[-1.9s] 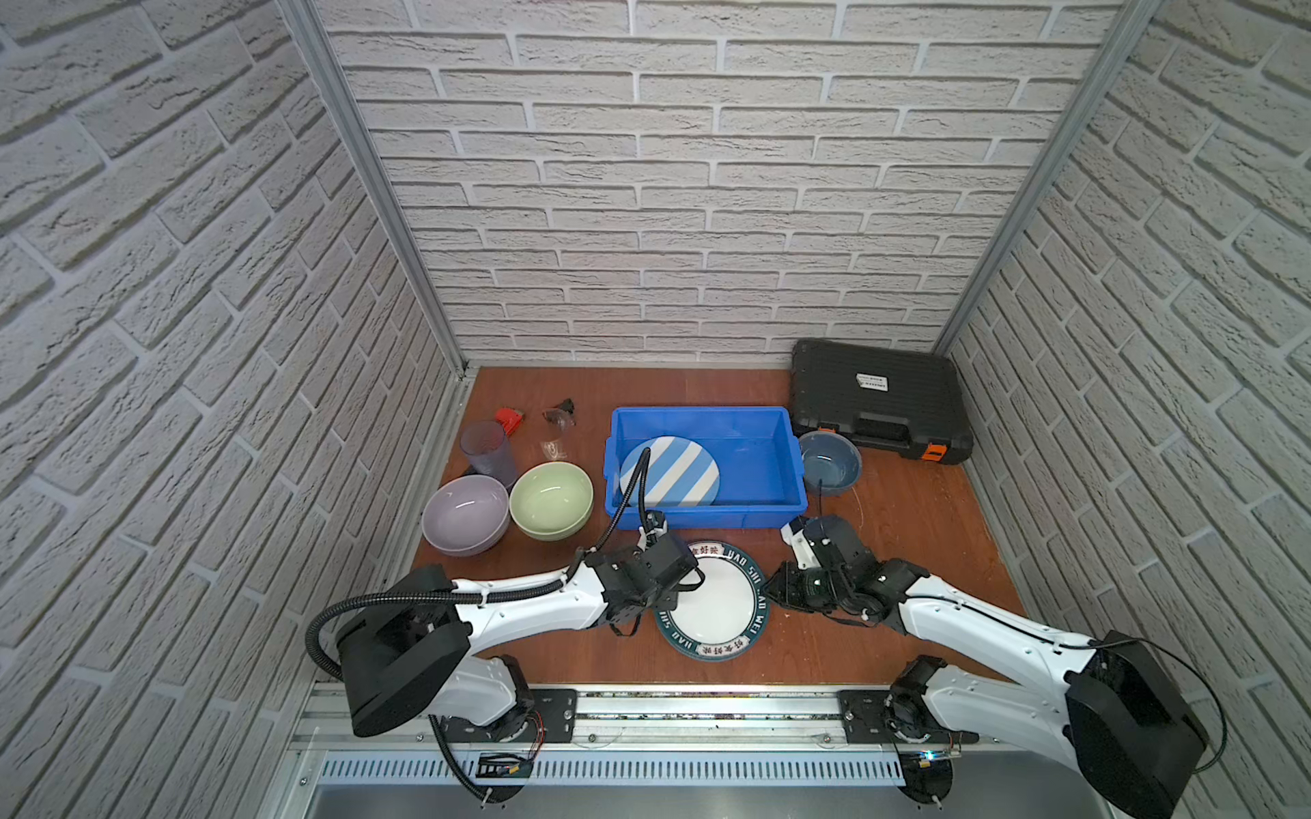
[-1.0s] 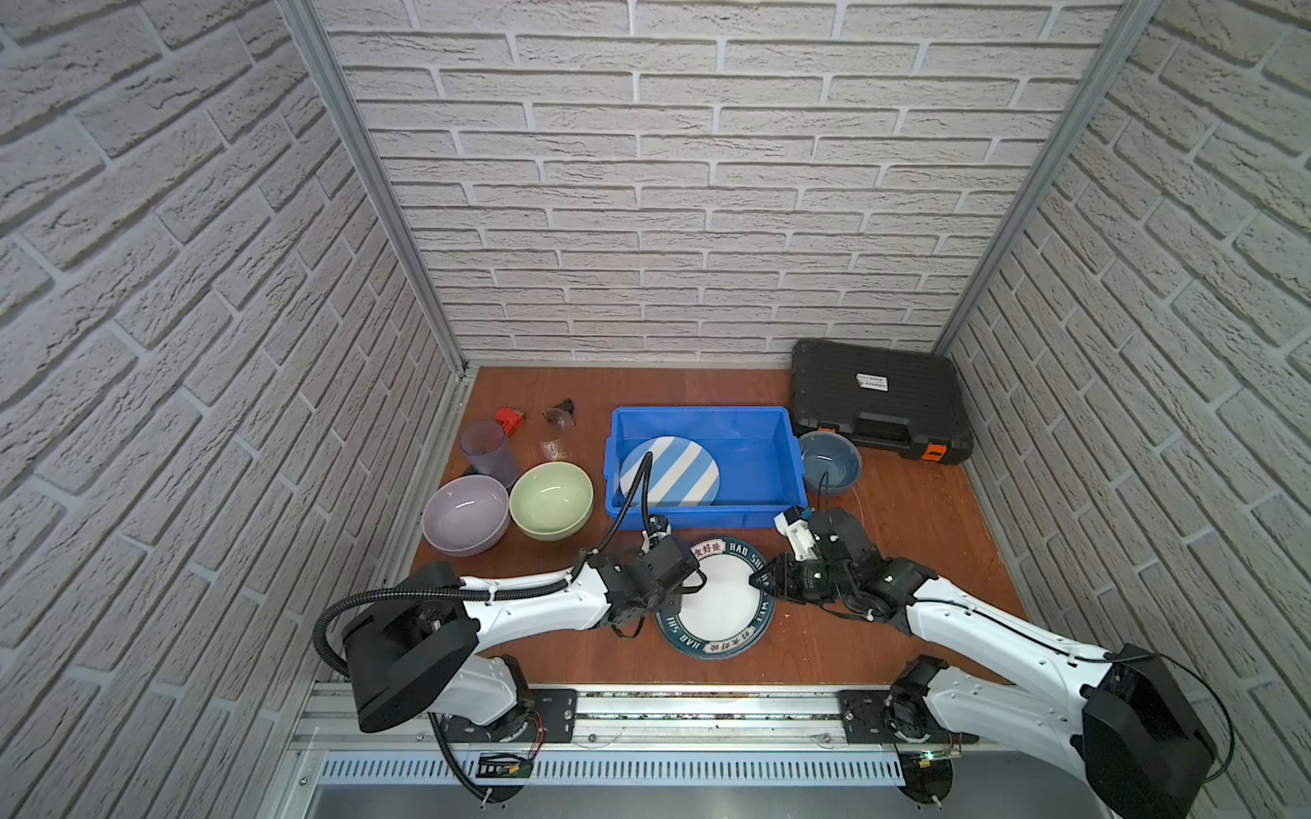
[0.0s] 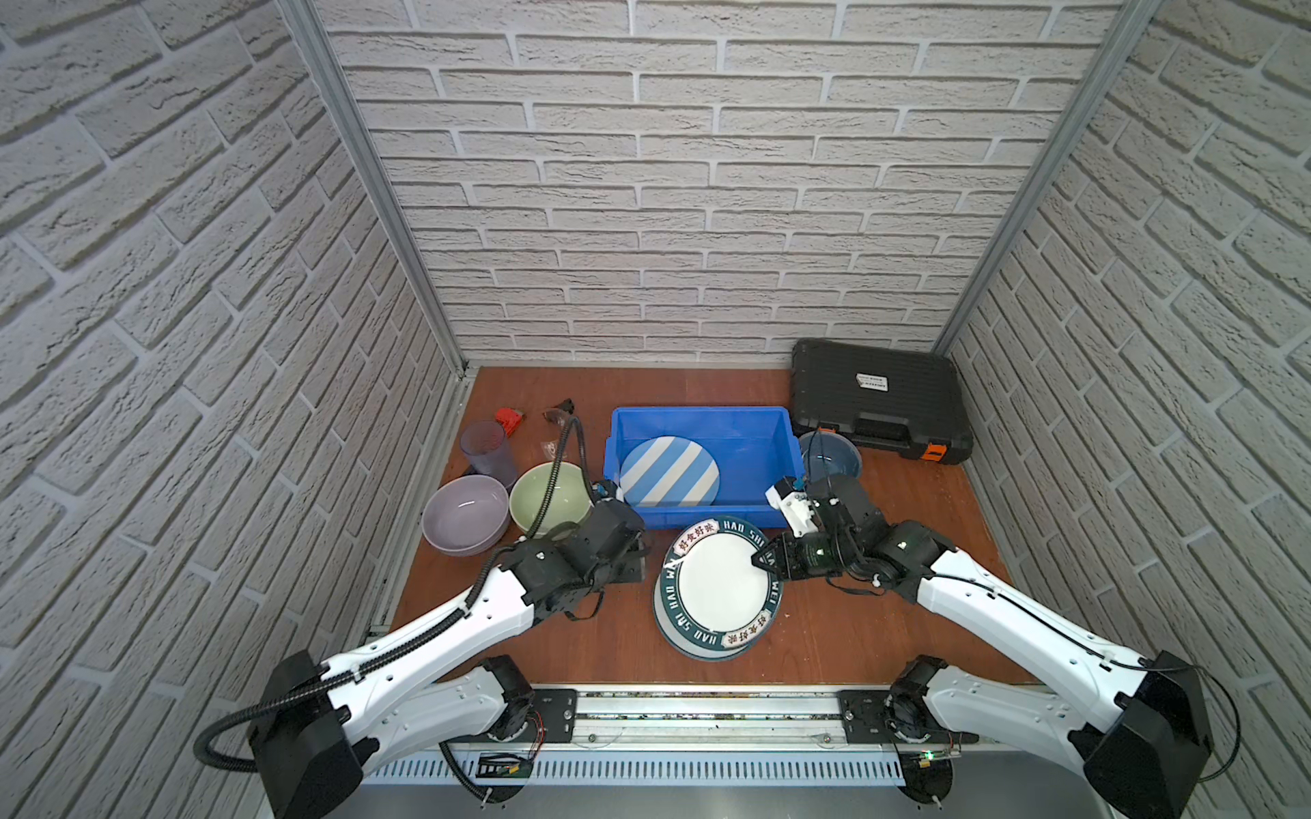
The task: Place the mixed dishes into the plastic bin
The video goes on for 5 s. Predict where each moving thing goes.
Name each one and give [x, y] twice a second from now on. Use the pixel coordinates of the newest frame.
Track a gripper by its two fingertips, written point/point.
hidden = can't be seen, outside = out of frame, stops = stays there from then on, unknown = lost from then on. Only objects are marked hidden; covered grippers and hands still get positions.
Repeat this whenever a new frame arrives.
white plate with dark green lettered rim: [721, 584] [709, 524] [694, 450] [676, 462] [668, 466] stops
robot's left gripper: [618, 552]/[643, 547] [582, 511]/[610, 501] [596, 497]/[615, 492] [603, 492]/[616, 489] [604, 490]/[617, 487] [605, 490]/[618, 486] [603, 489]/[623, 484] [587, 486]/[616, 479] [611, 542]/[639, 541] [635, 590]/[656, 591] [643, 598]/[658, 598]
robot's right gripper: [753, 559]/[755, 559] [745, 499]/[747, 499] [725, 434]/[727, 435] [704, 450]/[706, 450] [693, 456]/[698, 458] [698, 467]/[712, 469] [699, 465]/[719, 465] [718, 445]/[741, 443] [758, 531]/[773, 528] [777, 593]/[788, 592] [762, 599]/[771, 599]

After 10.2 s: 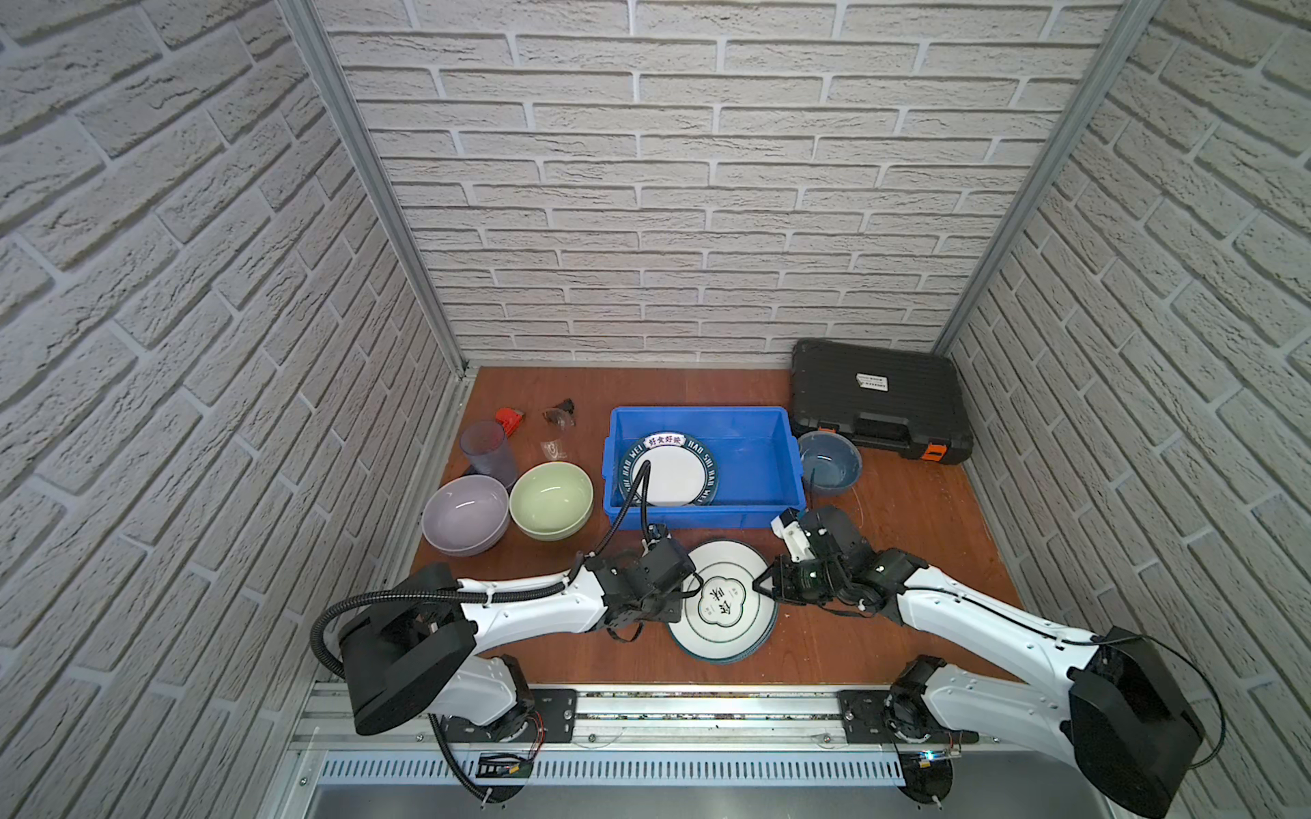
white plate with black emblem: [721, 598] [723, 598] [721, 546] [711, 477] [687, 456] [673, 462] [668, 468] stops
robot's left gripper: [665, 600]/[672, 600] [656, 586]/[671, 584] [602, 544]/[627, 537] [584, 494]/[611, 486] [597, 499]/[617, 494] [605, 501]/[616, 498] [605, 498]/[616, 495] [605, 494]/[617, 492] stops
robot's right gripper: [753, 584]/[756, 585] [751, 580]/[753, 580] [757, 537]/[759, 537] [748, 455]/[750, 455] [716, 441]/[718, 441] [701, 453]/[703, 453] [694, 464]/[703, 467] [693, 460]/[708, 463] [701, 456]/[718, 456] [694, 451]/[717, 451] [689, 473]/[720, 471]

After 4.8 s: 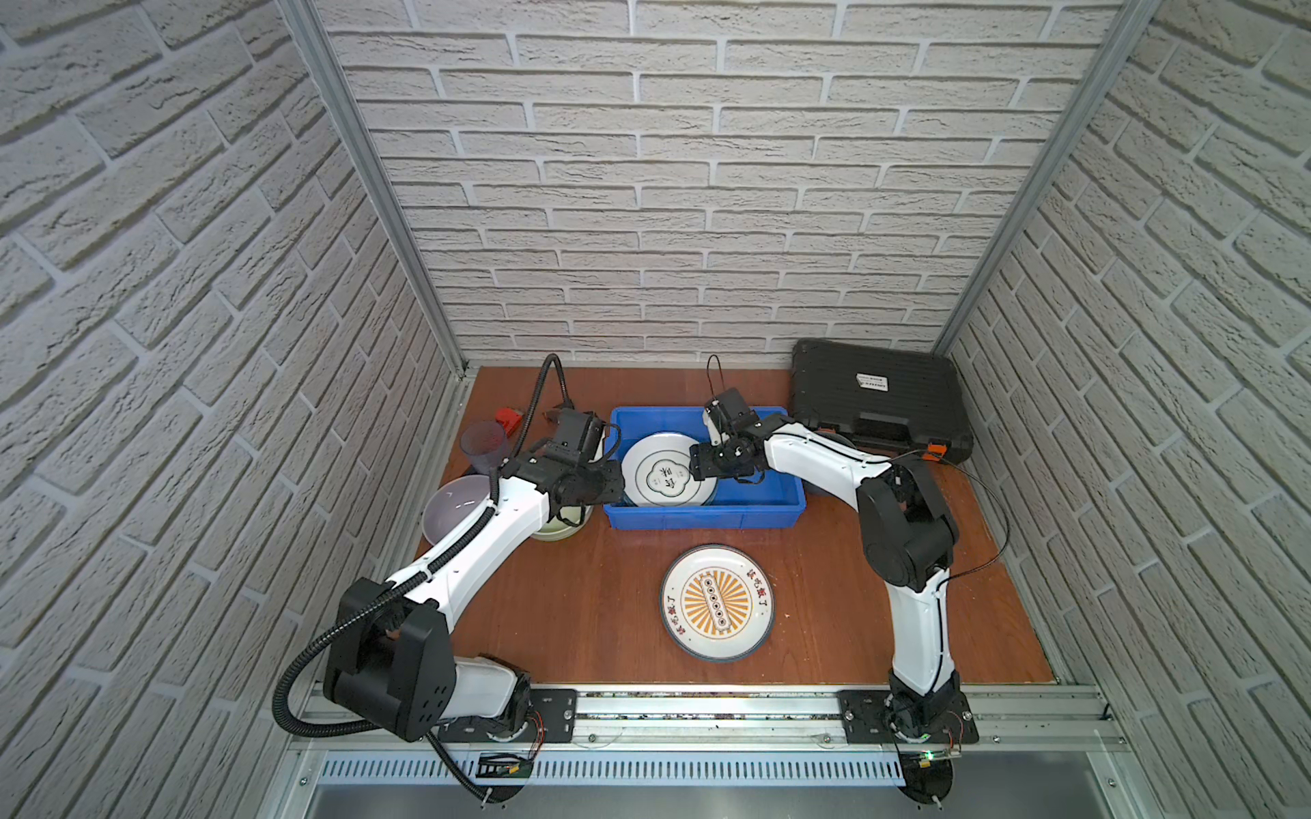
plate with orange sunburst pattern: [717, 602] [717, 602] [717, 602] [717, 602] [717, 602] [721, 604] [726, 604] [727, 600] [719, 562] [706, 503] [692, 466]
robot's left gripper: [598, 487]/[621, 483] [605, 493]/[624, 489] [601, 494]/[623, 489] [605, 551]/[634, 550] [633, 593]/[653, 593] [661, 601]/[675, 601] [670, 597]/[680, 597] [664, 598]/[682, 598] [623, 564]/[653, 559] [572, 513]/[598, 504] [588, 501]/[604, 496]
robot's right gripper: [691, 465]/[722, 463] [684, 473]/[713, 472] [688, 470]/[719, 469] [742, 497]/[764, 493] [781, 589]/[798, 587] [773, 607]/[789, 607] [762, 601]/[768, 602] [760, 588]/[762, 588] [767, 574]/[769, 574] [754, 499]/[756, 499] [725, 442]/[727, 442]

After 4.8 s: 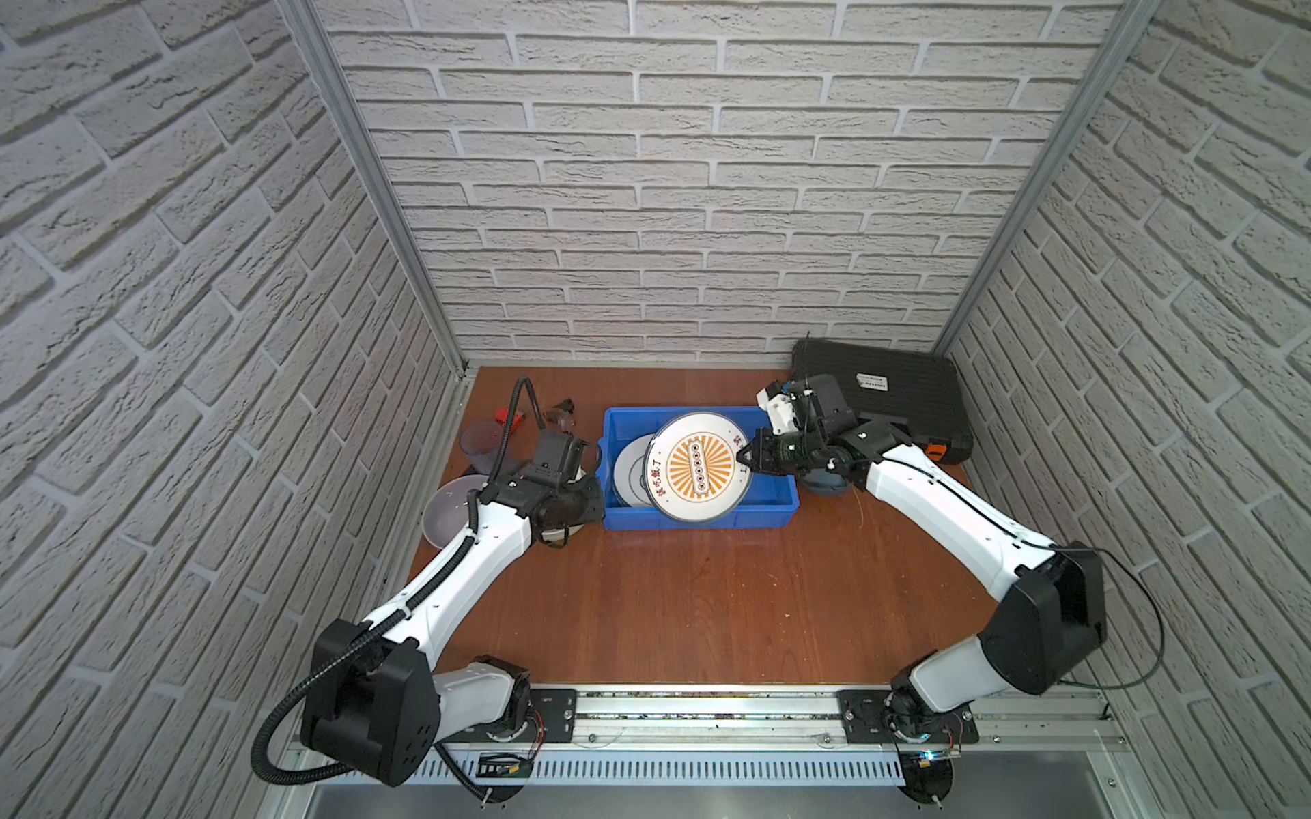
plate with orange sunburst pattern: [699, 467] [683, 464] stops
robot's left gripper: [581, 508]/[601, 502] [594, 500]/[607, 497] [600, 501]/[606, 499] [605, 497]/[612, 495] [611, 496]/[618, 495] [611, 493]/[621, 491] [577, 487]/[601, 481] [504, 532]/[536, 514] [507, 545]/[534, 525] [522, 541]/[543, 525] [530, 537]/[541, 528]
robot's right gripper: [738, 454]/[740, 454] [714, 452]/[716, 453] [703, 455]/[706, 456] [698, 463]/[710, 466] [696, 460]/[718, 464] [702, 463]/[730, 464] [707, 453]/[730, 452] [710, 454]/[735, 449] [705, 473]/[726, 468] [703, 480]/[721, 475] [710, 489]/[728, 484]

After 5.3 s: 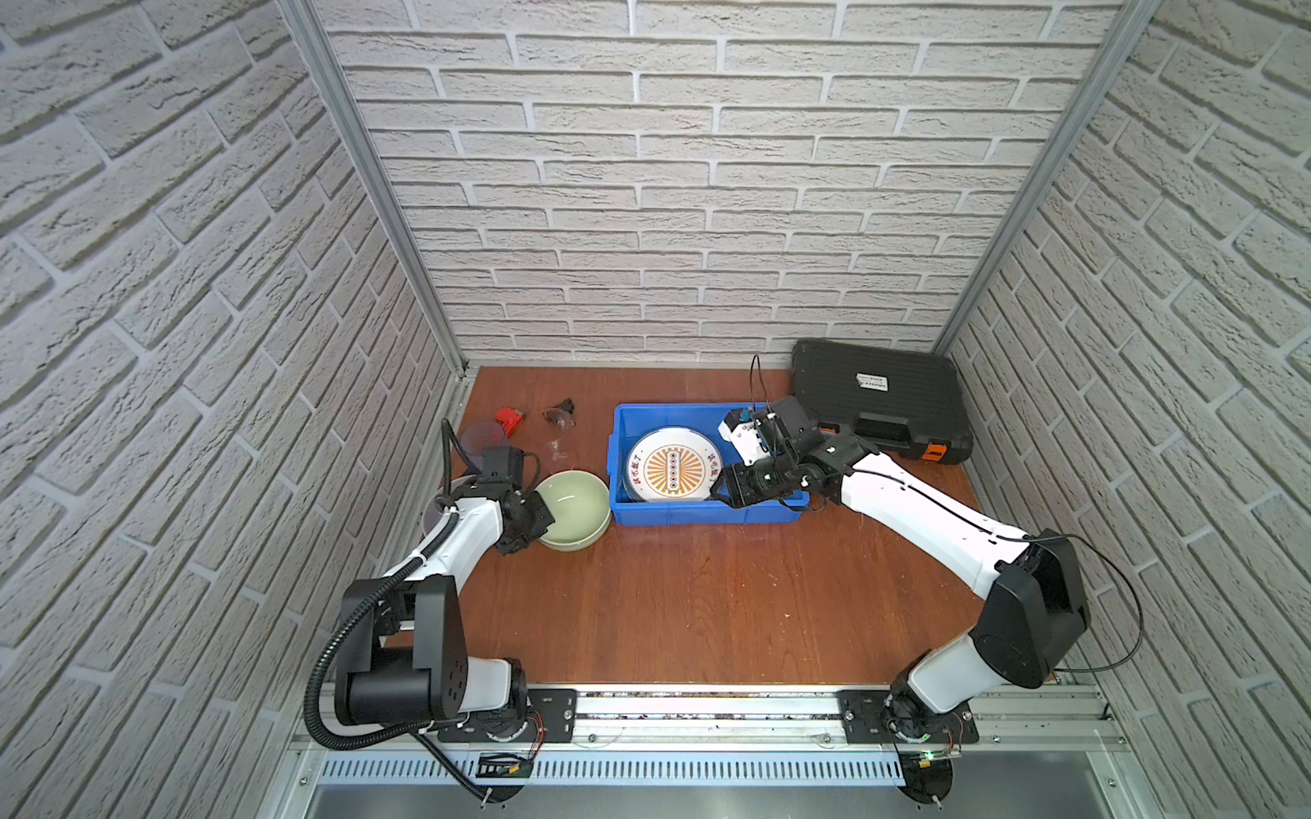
light green bowl: [569, 510] [568, 527] [559, 518] [561, 492] [594, 457] [639, 441] [675, 442] stops
robot's left gripper: [533, 534]/[538, 530] [530, 551]/[533, 548] [519, 547]/[523, 544] [507, 514]/[511, 511] [548, 471]/[552, 469] [606, 431]/[609, 430] [639, 438]/[642, 438] [642, 444]/[645, 444] [641, 446]/[649, 446] [629, 434]/[649, 433] [529, 472]/[566, 459]
robot's right gripper: [712, 490]/[730, 485] [716, 490]/[735, 485] [723, 502]/[742, 497] [725, 500]/[743, 495] [739, 501]/[760, 494] [760, 522]/[784, 515] [772, 537]/[797, 531] [777, 545]/[802, 539] [777, 544]/[802, 539] [773, 544]/[798, 539] [766, 539]/[792, 532]

